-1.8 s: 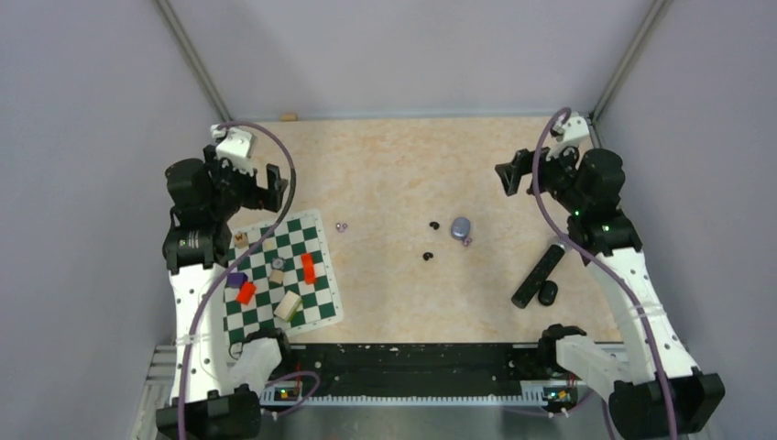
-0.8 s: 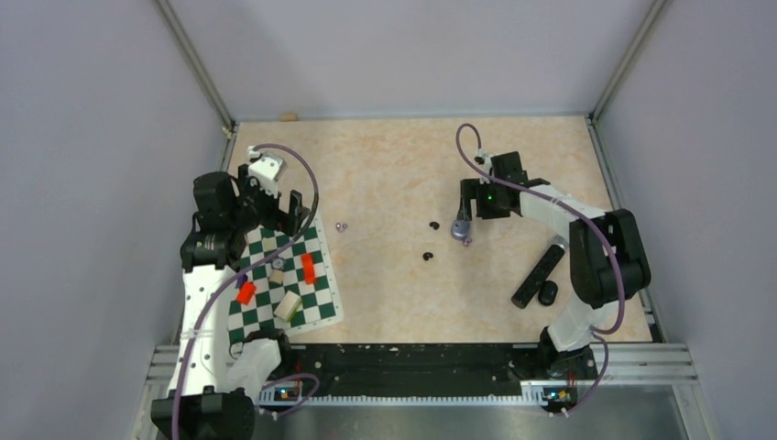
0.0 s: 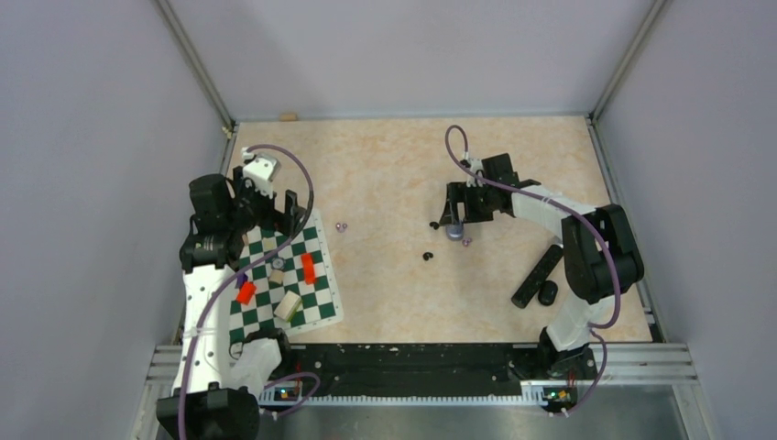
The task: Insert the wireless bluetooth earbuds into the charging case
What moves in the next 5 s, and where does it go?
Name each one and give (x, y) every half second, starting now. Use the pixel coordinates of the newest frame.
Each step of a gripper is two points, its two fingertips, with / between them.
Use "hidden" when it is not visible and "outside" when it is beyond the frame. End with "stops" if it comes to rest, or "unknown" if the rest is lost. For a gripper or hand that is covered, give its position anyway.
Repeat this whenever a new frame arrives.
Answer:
lavender charging case: (454, 230) (454, 230) (454, 230) (454, 230) hidden hidden (427, 191) (429, 198) stops
robot's left gripper: (271, 194)/(304, 209) (270, 194)/(303, 209) (269, 194)/(302, 208) (269, 194)/(302, 208) (269, 194)/(301, 208) (275, 194)/(306, 207) (330, 143)/(357, 165) (398, 178)/(413, 196) (419, 199)/(431, 213) (426, 200)/(434, 213) (427, 201)/(435, 213)
robot's right gripper: (440, 223)/(462, 221) (446, 222)/(467, 219) (447, 229)/(467, 225) (445, 238)/(467, 228) (449, 237)/(465, 228) (445, 230)/(457, 221) (429, 197)/(438, 179) (431, 215)/(440, 197) (430, 209)/(440, 191) (431, 212)/(440, 194) (429, 216)/(437, 198)

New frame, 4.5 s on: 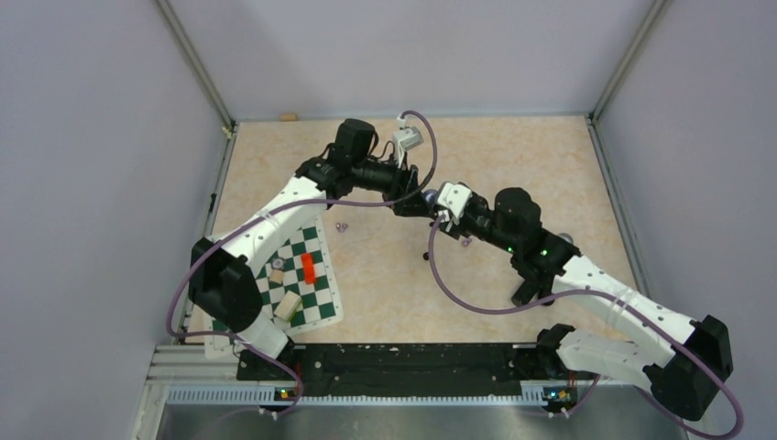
lavender charging case: (431, 199) (432, 201) (433, 203) (431, 209) (413, 221) (409, 232) (411, 234) (414, 236) (416, 236) (418, 231) (421, 224)
robot's left gripper: (426, 201)/(434, 213) (427, 201)/(435, 213) (435, 209)/(438, 215) (429, 209)/(433, 216) (412, 221)/(412, 232) (410, 234)/(409, 246) (415, 237)/(414, 248) (418, 239)/(416, 251) (418, 240)/(416, 251) (418, 226)/(416, 258) (420, 223)/(419, 248)
robot's right gripper: (430, 212)/(439, 194) (429, 216)/(437, 198) (430, 216)/(438, 198) (428, 223)/(443, 188) (441, 240)/(446, 205) (429, 247)/(428, 227) (425, 246)/(424, 228) (422, 248)/(421, 233) (420, 244)/(420, 237) (427, 234)/(427, 227) (429, 229)/(430, 222)

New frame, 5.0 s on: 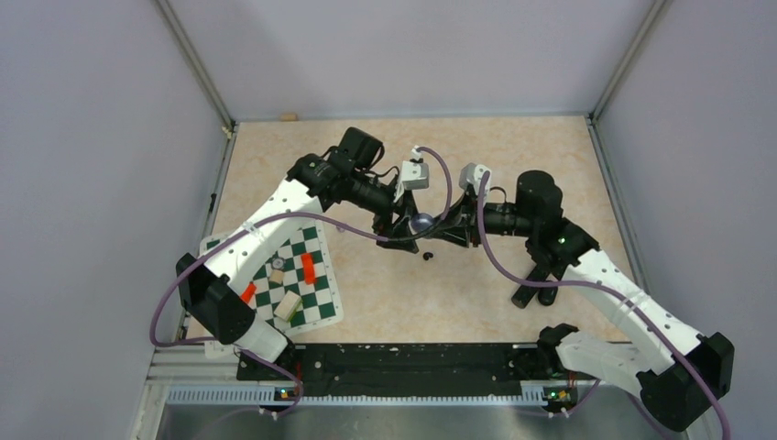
robot's right gripper: (429, 230)/(430, 222) (428, 228)/(430, 221) (428, 229)/(429, 222) (427, 230)/(429, 223) (427, 229)/(429, 222) (431, 230)/(434, 219) (431, 237)/(436, 213) (430, 230)/(439, 206) (432, 225)/(444, 201) (441, 216)/(456, 191) (432, 230)/(442, 203)

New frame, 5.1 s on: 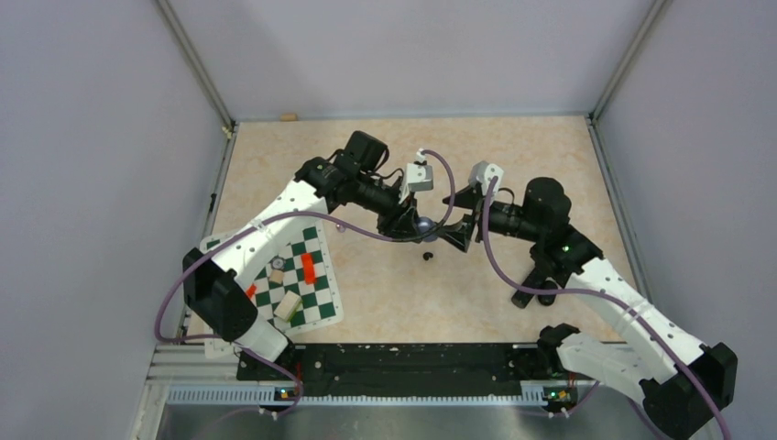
lavender charging case: (426, 228) (426, 227) (428, 226) (429, 226) (414, 220) (385, 225) (371, 227) (368, 227) (369, 226) (365, 223) (362, 221)
robot's left gripper: (421, 231)/(422, 240) (422, 232)/(422, 241) (422, 230)/(422, 239) (422, 232)/(422, 241) (413, 230)/(413, 239) (375, 227)/(376, 236) (365, 232)/(366, 242) (363, 234)/(365, 244) (364, 234)/(365, 244) (360, 230)/(362, 240) (357, 228)/(359, 238)
robot's right gripper: (431, 228)/(442, 201) (425, 233)/(435, 206) (431, 225)/(445, 198) (441, 215)/(457, 187) (456, 197)/(476, 171) (461, 210)/(477, 183) (469, 237)/(477, 208) (479, 232)/(483, 203) (479, 235)/(479, 210) (473, 233)/(471, 215) (471, 231)/(467, 223)

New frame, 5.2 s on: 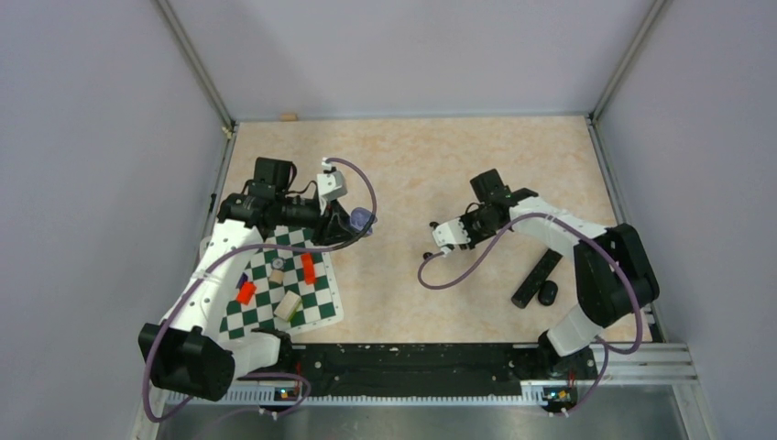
lavender charging case: (361, 220) (361, 220) (361, 220) (361, 218) (364, 209) (377, 197) (395, 211) (401, 217) stops
purple earbud: hidden hidden hidden hidden hidden (435, 189) (420, 205) (412, 215) (408, 218) stops
robot's left gripper: (357, 227)/(358, 237) (357, 227)/(358, 236) (357, 227)/(359, 236) (357, 227)/(359, 236) (358, 220)/(360, 229) (376, 202)/(378, 212) (392, 219)/(393, 229) (393, 221)/(394, 230) (398, 227)/(399, 236) stops
robot's right gripper: (469, 236)/(465, 228) (467, 241)/(464, 235) (467, 240)/(465, 238) (463, 234)/(463, 234) (456, 213)/(456, 212) (438, 184)/(438, 183) (426, 205)/(426, 205) (416, 216)/(416, 216) (415, 217)/(415, 216) stops

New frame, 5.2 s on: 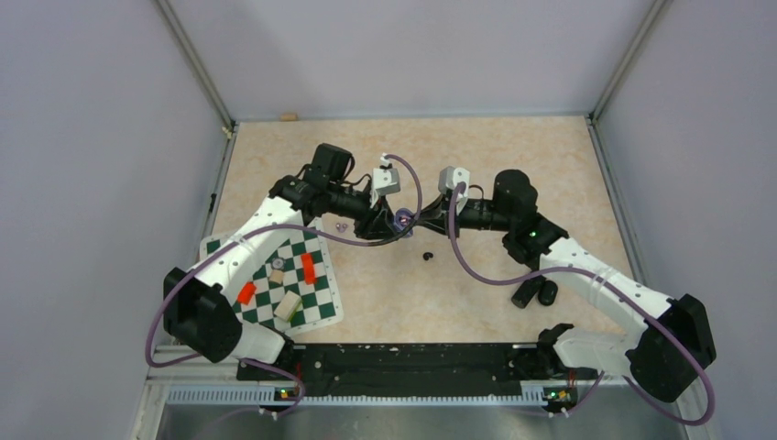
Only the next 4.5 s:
lavender charging case: (403, 221) (403, 221) (403, 221) (403, 221) (405, 222) (406, 224) (407, 224) (381, 205) (350, 197) (334, 209)
purple earbud: (404, 220) (404, 220) (403, 220) (403, 220) (404, 221) (404, 223) (405, 224) (380, 206) (349, 198) (333, 210)
robot's left gripper: (398, 228)/(399, 237) (398, 228)/(399, 237) (398, 228)/(399, 237) (399, 228)/(400, 237) (399, 229)/(400, 238) (400, 229)/(401, 239) (400, 230)/(401, 239) (386, 222)/(388, 231) (343, 197)/(348, 208) (318, 224)/(325, 233)
robot's right gripper: (409, 219)/(409, 218) (408, 219)/(408, 219) (408, 219)/(408, 219) (406, 220)/(406, 220) (405, 221)/(405, 220) (404, 223)/(405, 220) (410, 227)/(412, 215) (429, 206)/(438, 183) (413, 178)/(427, 160) (357, 195)/(369, 179)

